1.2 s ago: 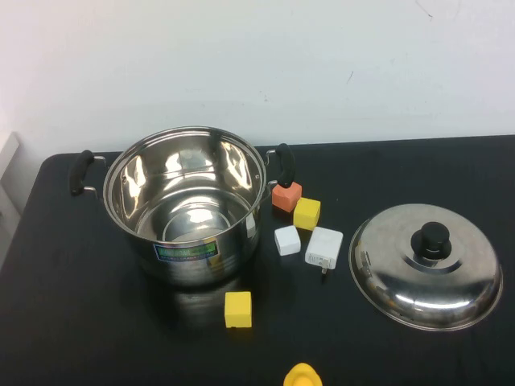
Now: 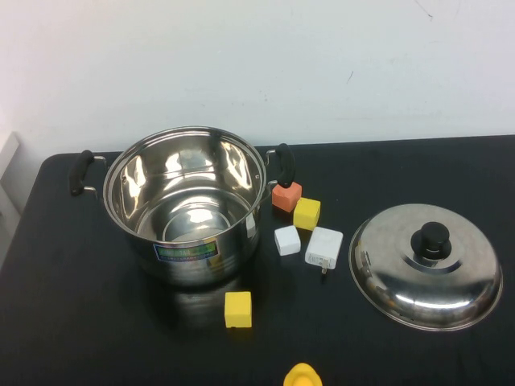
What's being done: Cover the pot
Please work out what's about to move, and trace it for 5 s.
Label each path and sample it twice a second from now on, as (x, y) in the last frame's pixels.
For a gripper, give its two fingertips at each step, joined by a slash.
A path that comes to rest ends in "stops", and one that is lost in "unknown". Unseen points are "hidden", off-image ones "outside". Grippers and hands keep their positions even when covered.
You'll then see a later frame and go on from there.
steel pot lid with black knob: (426, 267) (426, 267) (426, 267) (426, 267) (426, 267) (426, 267) (426, 267) (413, 241) (392, 199) (256, 166) (186, 172)
robot's right gripper: outside outside outside outside (463, 152)/outside (404, 198)/(450, 185) (412, 226)/(455, 218) (419, 229)/(442, 225) (390, 146)/(415, 135) (203, 99)/(226, 84) (159, 136)/(178, 123)

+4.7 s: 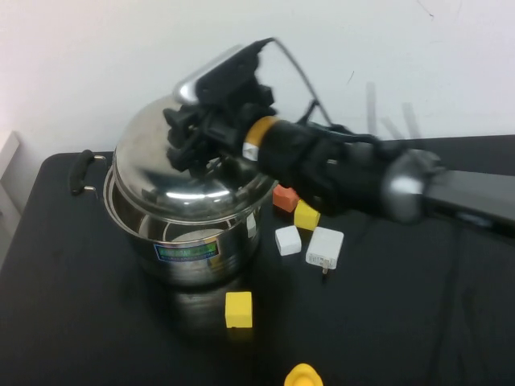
steel pot lid with black knob: (196, 158) (179, 182) (182, 184) stops
robot's right gripper: (169, 115)/(190, 100) (150, 141)/(169, 126) (151, 145)/(170, 131) (156, 143)/(175, 129) (156, 139)/(175, 126) (156, 144)/(175, 131) (154, 145)/(178, 130) (204, 51)/(214, 46) (368, 129)/(368, 129) (486, 243)/(486, 243) outside

